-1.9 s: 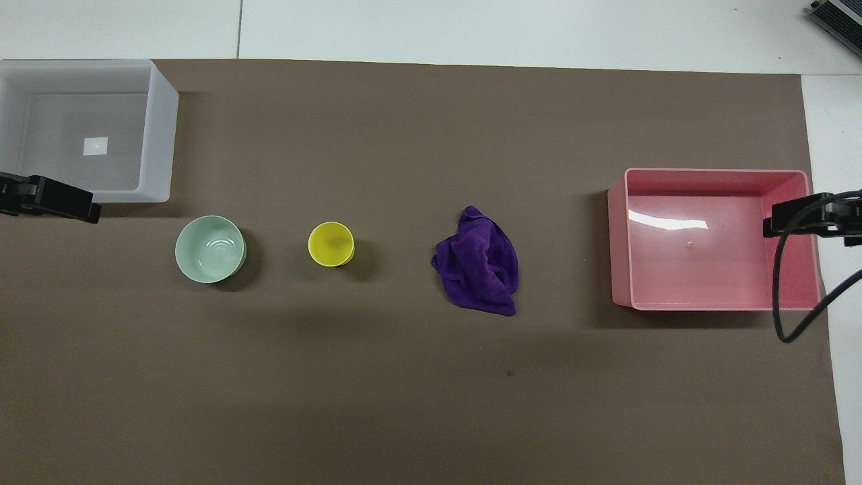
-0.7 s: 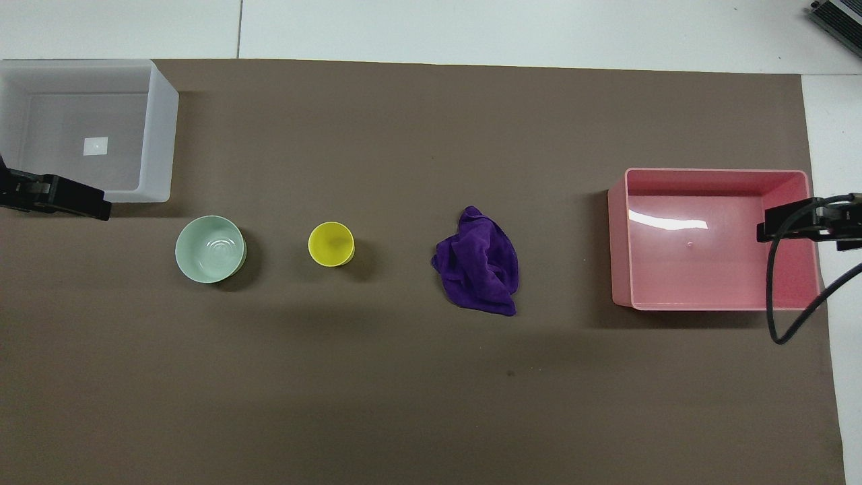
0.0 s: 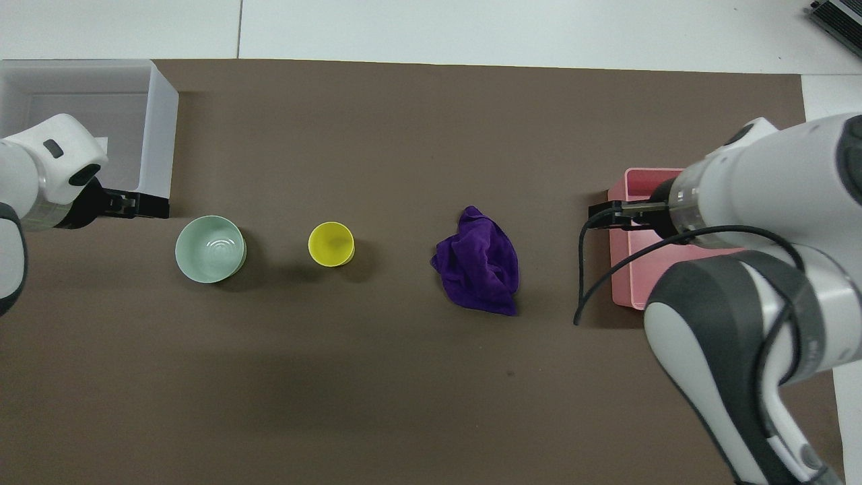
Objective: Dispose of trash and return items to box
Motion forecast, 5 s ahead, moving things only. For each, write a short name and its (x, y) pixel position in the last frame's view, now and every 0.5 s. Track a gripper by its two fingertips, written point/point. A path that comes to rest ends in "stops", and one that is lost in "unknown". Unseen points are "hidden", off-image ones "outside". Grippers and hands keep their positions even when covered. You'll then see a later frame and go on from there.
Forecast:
pale green bowl: (210, 249) (210, 249) (210, 249) (210, 243) (193, 217) (131, 157) (78, 115) (67, 110) (79, 119) (88, 127) (88, 128)
purple cloth: (477, 263) (477, 263) (477, 263) (477, 263) (477, 262) (482, 257) (508, 249) (562, 240) (655, 223) (730, 209) (743, 213)
robot's left gripper: (162, 211)/(103, 208) (185, 230)/(134, 229) (200, 242)/(153, 241) (187, 243)/(177, 243) (168, 220)/(166, 220) (86, 157)/(84, 157) (24, 112)/(22, 112) (36, 126)/(35, 126) (46, 131)/(44, 131) (56, 139)/(52, 140) (58, 116)/(13, 129)
robot's right gripper: (663, 221)/(600, 221) (566, 220)/(512, 225) (518, 229)/(469, 236) (493, 238)/(448, 247) (485, 245)/(460, 248) (478, 245)/(474, 245) (519, 232)/(515, 232) (591, 217)/(586, 216) (670, 198)/(665, 197) (756, 184)/(751, 184) (736, 207)/(731, 206)

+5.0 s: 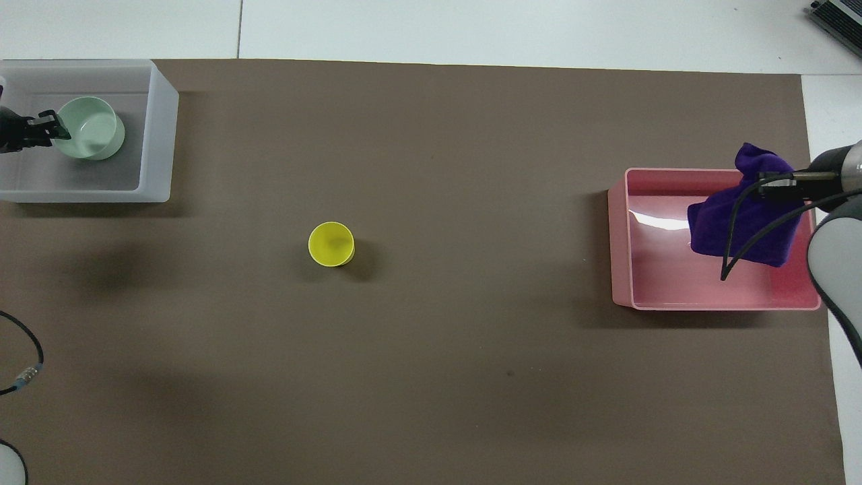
yellow cup: (331, 244) (331, 244) (331, 244) (331, 244) (331, 244) (331, 244) (325, 233) (246, 172) (127, 116) (71, 106) (64, 120)
purple cloth: (745, 212) (707, 238) (693, 252) stops
robot's left gripper: (58, 118)/(15, 131) (100, 107)/(46, 112) (197, 149)/(147, 144) (279, 189)/(231, 179) (322, 228)/(274, 217) (332, 243)/(296, 235) (311, 230)/(309, 230) (233, 171)/(231, 171) (100, 119)/(98, 119) (50, 110)/(48, 110) (43, 130)/(41, 130)
robot's right gripper: (738, 205)/(733, 205) (712, 229)/(708, 229) (709, 240)/(689, 238) (729, 226)/(678, 223) (710, 225)/(655, 218) (779, 217)/(712, 209) (835, 225)/(759, 220) (846, 225)/(768, 221) stops

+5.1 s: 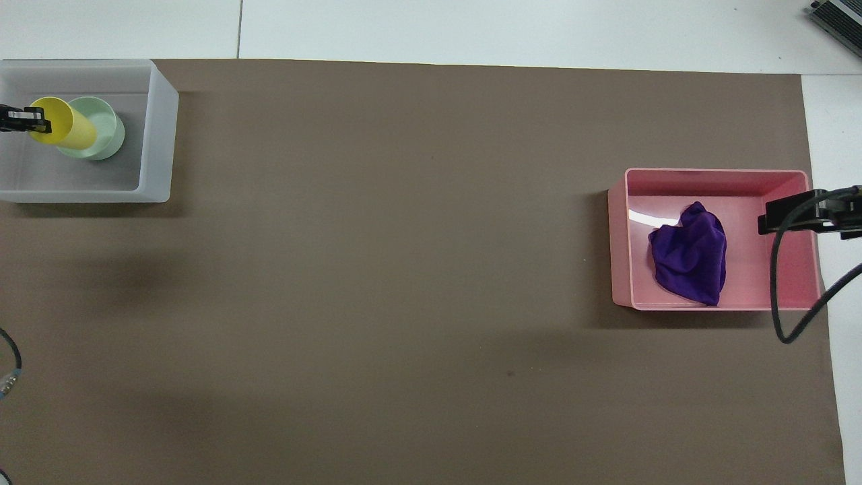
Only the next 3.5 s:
yellow cup: (62, 124) (78, 129) stops
robot's left gripper: (47, 131)/(46, 131) (60, 133)/(58, 133) (75, 129)/(39, 129) (82, 105)/(26, 100) (111, 137)/(51, 129) (158, 178)/(95, 169) (137, 204)/(70, 194) (129, 211)/(60, 200)

